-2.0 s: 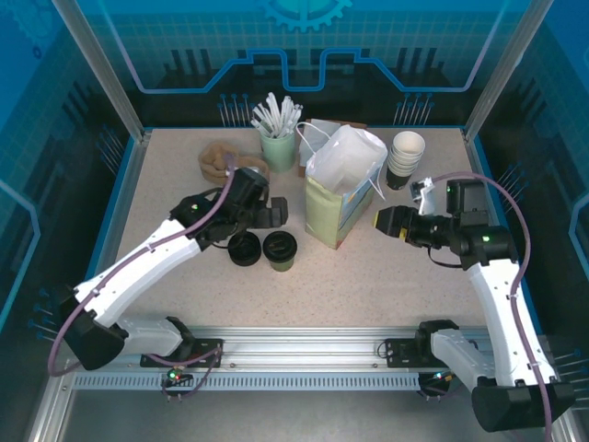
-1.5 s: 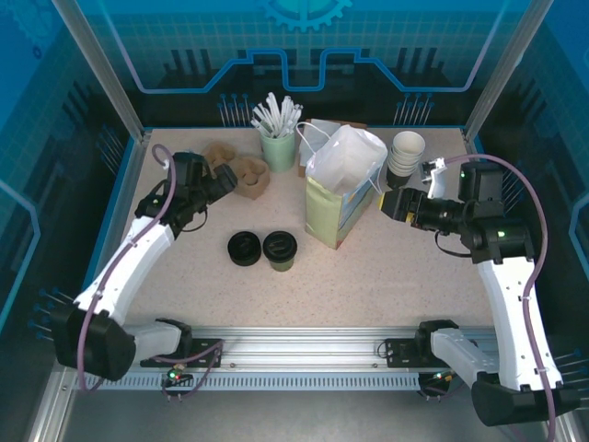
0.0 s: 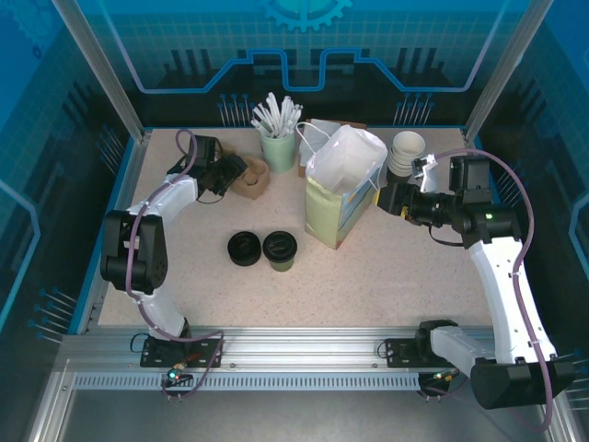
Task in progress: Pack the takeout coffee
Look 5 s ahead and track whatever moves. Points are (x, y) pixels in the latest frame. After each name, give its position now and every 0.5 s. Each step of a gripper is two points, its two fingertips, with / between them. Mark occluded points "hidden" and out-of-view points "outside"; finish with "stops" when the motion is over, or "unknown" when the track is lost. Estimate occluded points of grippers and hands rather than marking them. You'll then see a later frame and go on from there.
brown pulp cup carrier: (235, 168) (235, 168) (235, 168) (235, 168) (235, 167) (235, 166) (235, 165) (237, 163) (233, 156) (215, 136) (246, 138)
robot's left gripper: (231, 182)/(243, 169) (231, 181)/(243, 168) (230, 183)/(242, 170) (231, 182)/(242, 170) (231, 182)/(242, 170) (230, 182)/(241, 170) (233, 178)/(242, 168) (235, 177)/(241, 170) (236, 169)/(237, 168) (221, 148)/(221, 148) (219, 135)/(220, 134)
robot's right gripper: (375, 198)/(387, 204) (376, 198)/(388, 204) (376, 198)/(388, 204) (376, 198)/(388, 204) (376, 200)/(387, 206) (377, 201)/(388, 207) (379, 203)/(390, 210) (380, 203)/(391, 210) (381, 203)/(391, 210) (382, 201)/(393, 207) (386, 184)/(395, 186)

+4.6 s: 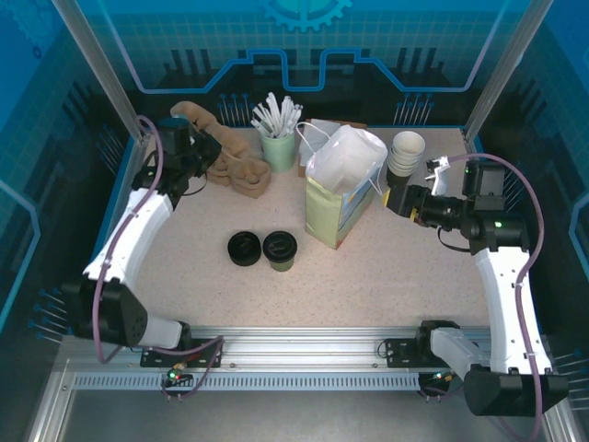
brown pulp cup carrier: (211, 131) (254, 140) (298, 149) (318, 158) (325, 161) (331, 168) (329, 195) (319, 207) (318, 207) (318, 210) (315, 212)
robot's left gripper: (215, 145)/(216, 144) (229, 136)/(229, 136) (277, 169)/(277, 169) (294, 180)/(294, 181) (298, 182)/(298, 182) (281, 167)/(294, 184) (313, 178)/(324, 209) (317, 192)/(324, 222) (317, 197)/(322, 218) (319, 203)/(322, 217) (313, 205)/(317, 217)
robot's right gripper: (383, 198)/(394, 203) (387, 181)/(395, 181) (368, 189)/(371, 181) (356, 197)/(357, 188) (352, 197)/(352, 197) (359, 198)/(359, 198) (352, 222)/(352, 222) (341, 231)/(341, 231) (340, 230)/(340, 230) (340, 230)/(341, 230) (352, 220)/(364, 217)

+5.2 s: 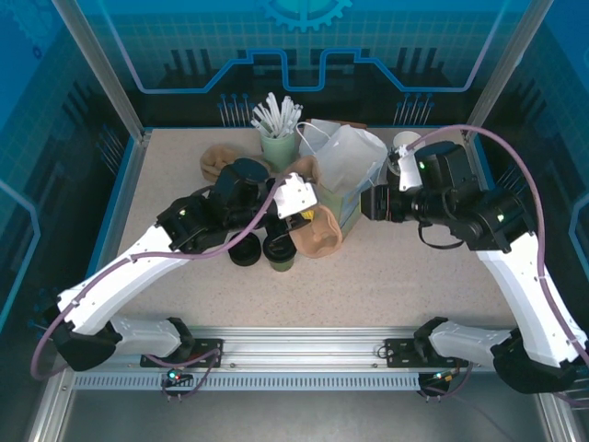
brown pulp cup carrier: (310, 207) (305, 210) (306, 211) (312, 209) (324, 208) (336, 212) (344, 220) (343, 226) (340, 231) stops
green paper bag: (343, 186) (343, 186) (343, 186) (343, 194) (349, 204) (351, 217) (349, 231) (346, 238) (343, 242) stops
robot's left gripper: (308, 200)/(312, 213) (301, 204)/(307, 216) (302, 204)/(307, 215) (307, 199)/(312, 209) (319, 196)/(323, 207) (337, 198)/(341, 207) (343, 211)/(345, 220) (341, 220)/(343, 228) (341, 225)/(343, 232) stops
robot's right gripper: (363, 200)/(384, 199) (372, 175)/(397, 182) (362, 176)/(380, 184) (366, 184)/(367, 184) (378, 195)/(378, 195) (378, 213)/(379, 213) (375, 221)/(376, 221) (372, 228)/(373, 228) (371, 232)/(371, 232) stops

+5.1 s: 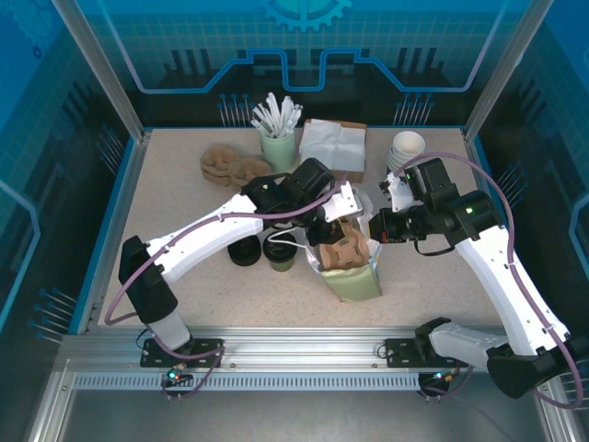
brown pulp cup carrier: (341, 235) (350, 234) (359, 233) (359, 236) (360, 239) (361, 243) (364, 248) (364, 249) (367, 243) (371, 237) (373, 234)
green paper bag: (345, 244) (354, 244) (364, 243) (366, 242) (368, 242) (370, 239) stops
robot's left gripper: (341, 230)/(342, 236) (347, 237)/(349, 242) (362, 231)/(363, 237) (362, 236)/(364, 241) (362, 226)/(368, 247) (361, 214)/(369, 240) (358, 192)/(370, 222) (333, 184)/(349, 221) (317, 188)/(336, 223) (315, 190)/(335, 224) (311, 189)/(332, 225)
robot's right gripper: (370, 232)/(370, 232) (374, 230)/(375, 230) (388, 230)/(389, 230) (393, 229)/(393, 229) (393, 229)/(394, 229) (393, 229)/(394, 229) (390, 219)/(405, 220) (395, 190)/(416, 191) (385, 197)/(401, 198) (386, 194)/(387, 194) (394, 194)/(395, 194)

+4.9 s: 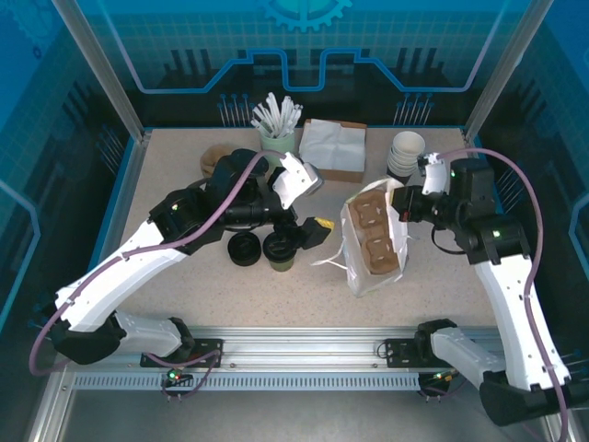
brown pulp cup carrier: (374, 232) (372, 241) (370, 248) (368, 252) (365, 255) (364, 257) (362, 258) (360, 260) stops
green paper bag: (374, 236) (370, 237) (366, 238) (365, 241) (364, 243) (363, 243) stops
robot's left gripper: (312, 189)/(332, 224) (313, 190)/(334, 220) (343, 192)/(367, 204) (359, 230)/(373, 235) (361, 242)/(373, 246) (360, 250)/(373, 255) (355, 253)/(368, 257) (355, 258)/(366, 261) (358, 264)/(370, 267) (351, 271)/(364, 274) (351, 272)/(364, 276)
robot's right gripper: (392, 194)/(393, 194) (395, 196)/(395, 196) (402, 204)/(402, 204) (403, 207)/(403, 207) (400, 212)/(400, 212) (396, 212)/(397, 212) (393, 213)/(394, 213) (391, 215)/(392, 215) (391, 218)/(391, 218) stops

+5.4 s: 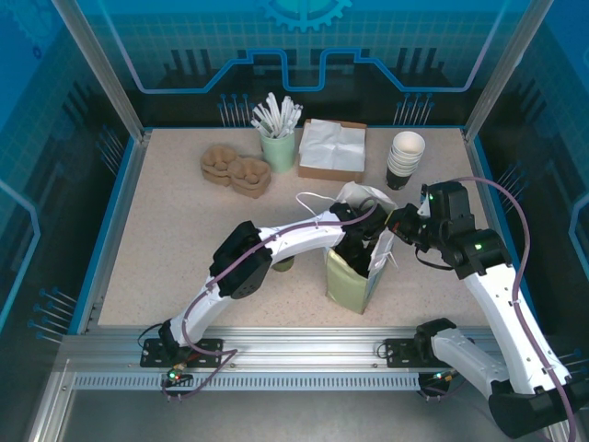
brown pulp cup carrier: (359, 262) (356, 260) (353, 258) (356, 253) (359, 243) (351, 238) stops
green paper bag: (360, 247) (358, 244) (356, 242) (357, 239) (357, 237) (354, 234) (352, 227) (351, 220) (352, 215) stops
robot's left gripper: (351, 273)/(364, 276) (348, 264)/(363, 269) (356, 238)/(374, 242) (348, 214)/(367, 218) (330, 200)/(351, 205) (287, 181)/(308, 183) (284, 185)/(306, 187) (283, 187)/(304, 188) (281, 190)/(303, 190) stops
robot's right gripper: (389, 220)/(389, 220) (391, 216)/(391, 216) (393, 208)/(394, 208) (394, 204)/(394, 204) (388, 201)/(388, 201) (378, 201)/(378, 201) (370, 201)/(370, 201) (378, 187)/(378, 188) (398, 151)/(412, 160) (418, 148)/(432, 159) (420, 145)/(432, 154)

